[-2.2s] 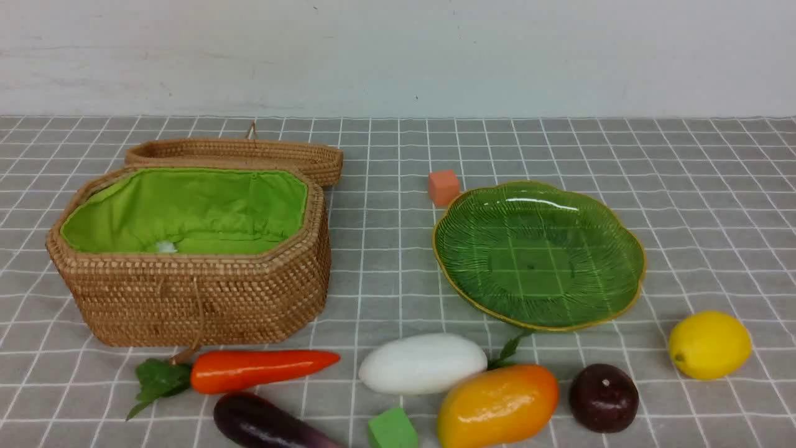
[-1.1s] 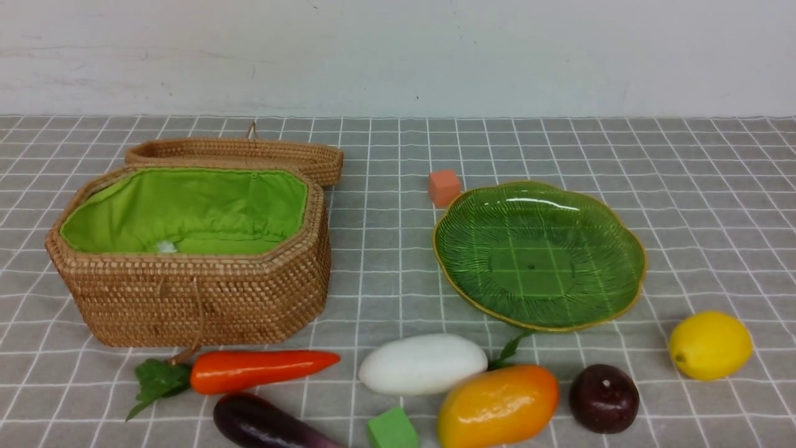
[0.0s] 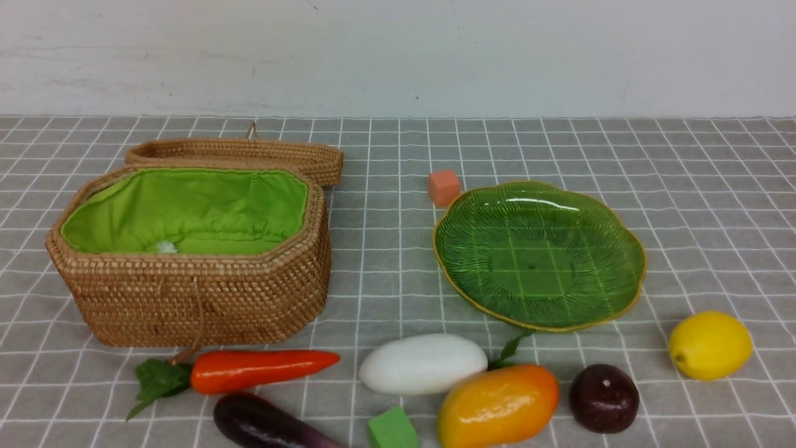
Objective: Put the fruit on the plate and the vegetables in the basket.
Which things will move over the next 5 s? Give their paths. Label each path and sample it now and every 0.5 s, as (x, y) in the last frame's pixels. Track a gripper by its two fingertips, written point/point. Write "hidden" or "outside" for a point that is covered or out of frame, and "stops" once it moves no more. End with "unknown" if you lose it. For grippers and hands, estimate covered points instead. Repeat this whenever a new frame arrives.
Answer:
purple eggplant: (279, 431) (279, 431) (279, 431) (279, 388) (279, 334) (188, 195) (177, 191) (192, 226) (204, 254) stops
orange carrot with leaves: (241, 372) (241, 372) (241, 372) (241, 372) (241, 372) (241, 372) (241, 372) (241, 372) (241, 372) (238, 377) (231, 386)
robot's left gripper: outside (20, 334)/(54, 322) (200, 419)/(261, 377) outside/(290, 416) (247, 400)/(288, 362) (115, 175)/(134, 128) (133, 198)/(172, 141) (285, 279)/(316, 316) (255, 329)/(277, 374) (240, 337)/(267, 387) (234, 368)/(250, 399)

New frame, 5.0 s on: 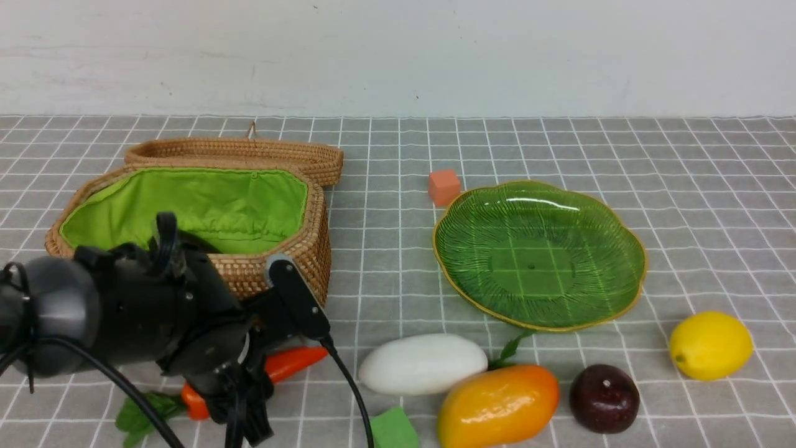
orange carrot with leaves: (231, 386) (177, 255) (183, 205) (197, 209) (208, 217) (216, 224) hidden (216, 224) stops
white radish with leaves: (427, 363) (427, 363) (427, 363) (427, 363) (427, 363) (426, 363) (426, 360) (388, 283) (259, 185) (212, 204) (233, 255)
orange mango: (499, 407) (499, 407) (499, 407) (499, 407) (499, 407) (499, 406) (495, 400) (491, 392) stops
robot's left gripper: (234, 368)/(250, 399) (180, 252)/(198, 291) (168, 163)/(192, 194) (199, 181)/(238, 236) (380, 316)/(421, 352) (402, 335)/(435, 383) (406, 340)/(435, 384) (369, 291)/(393, 336) (183, 125)/(224, 167) (153, 157)/(204, 204) outside

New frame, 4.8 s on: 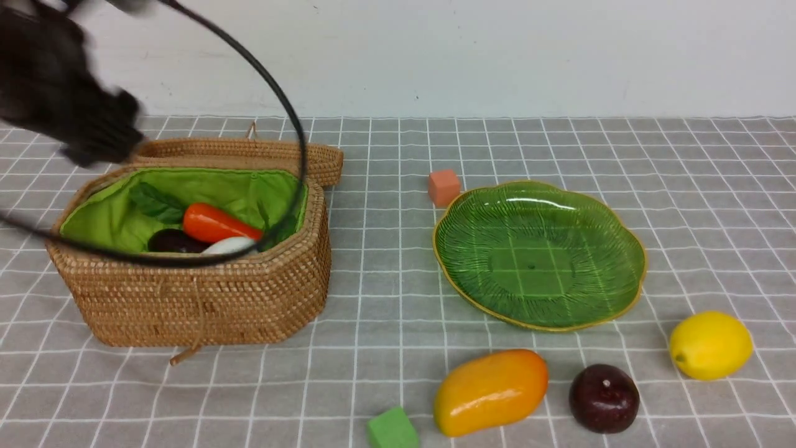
robot's left gripper: (52, 102)/(116, 142) outside (39, 358)/(39, 358) (29, 295)/(29, 295) outside outside stops
robot's right gripper: outside outside outside outside outside outside outside outside outside outside (705, 262)/(768, 305)

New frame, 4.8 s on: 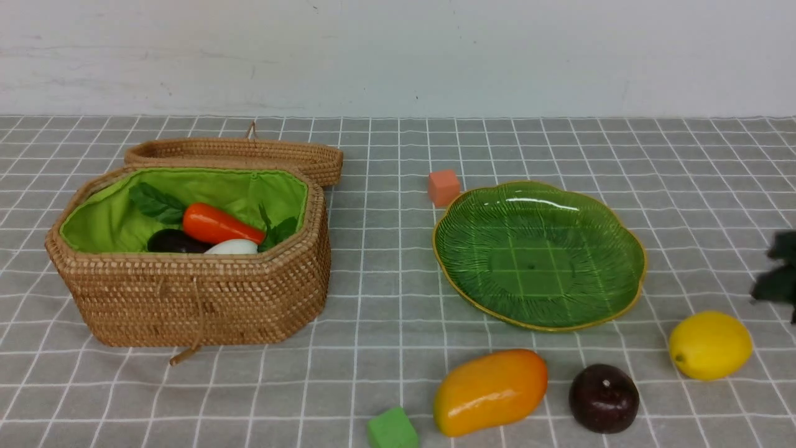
yellow lemon: (710, 345) (708, 344) (706, 343) (647, 284) (587, 225) (572, 230) stops
dark purple plum: (604, 398) (604, 398) (604, 398) (604, 398) (604, 398) (604, 398) (604, 398) (614, 399) (562, 288) (516, 205) (499, 228)
robot's right gripper: (761, 289)/outside (694, 304)/(753, 358) (687, 316)/(736, 365) (674, 230)/(721, 264) (558, 184)/(601, 200) (556, 205)/(608, 218) (617, 266)/(684, 271) (578, 389)/(638, 377) (590, 335)/(644, 322) (486, 210)/(528, 201) (480, 227)/(534, 216)

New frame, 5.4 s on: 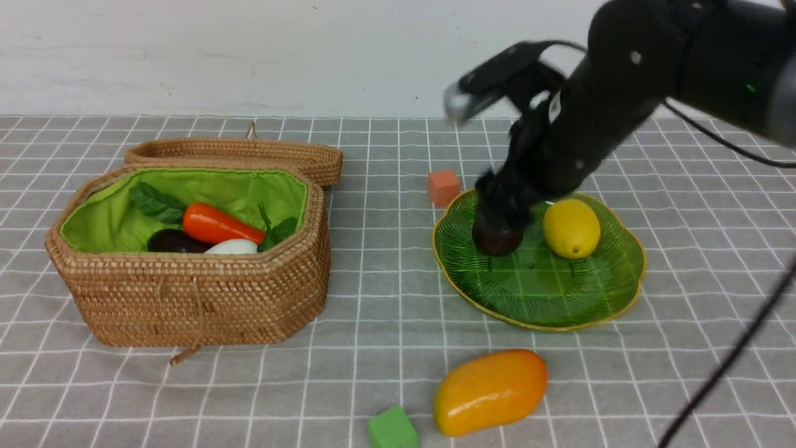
orange mango: (491, 392) (500, 366) (509, 339) (523, 293) (536, 238) (518, 266) (509, 278) stops
robot's right gripper: (487, 231)/(527, 197) (485, 412)/(479, 343) (491, 427)/(481, 368) (521, 275)/(541, 230) (521, 257)/(550, 208) (613, 263)/(630, 248) (703, 213)/(703, 213) outside outside outside outside

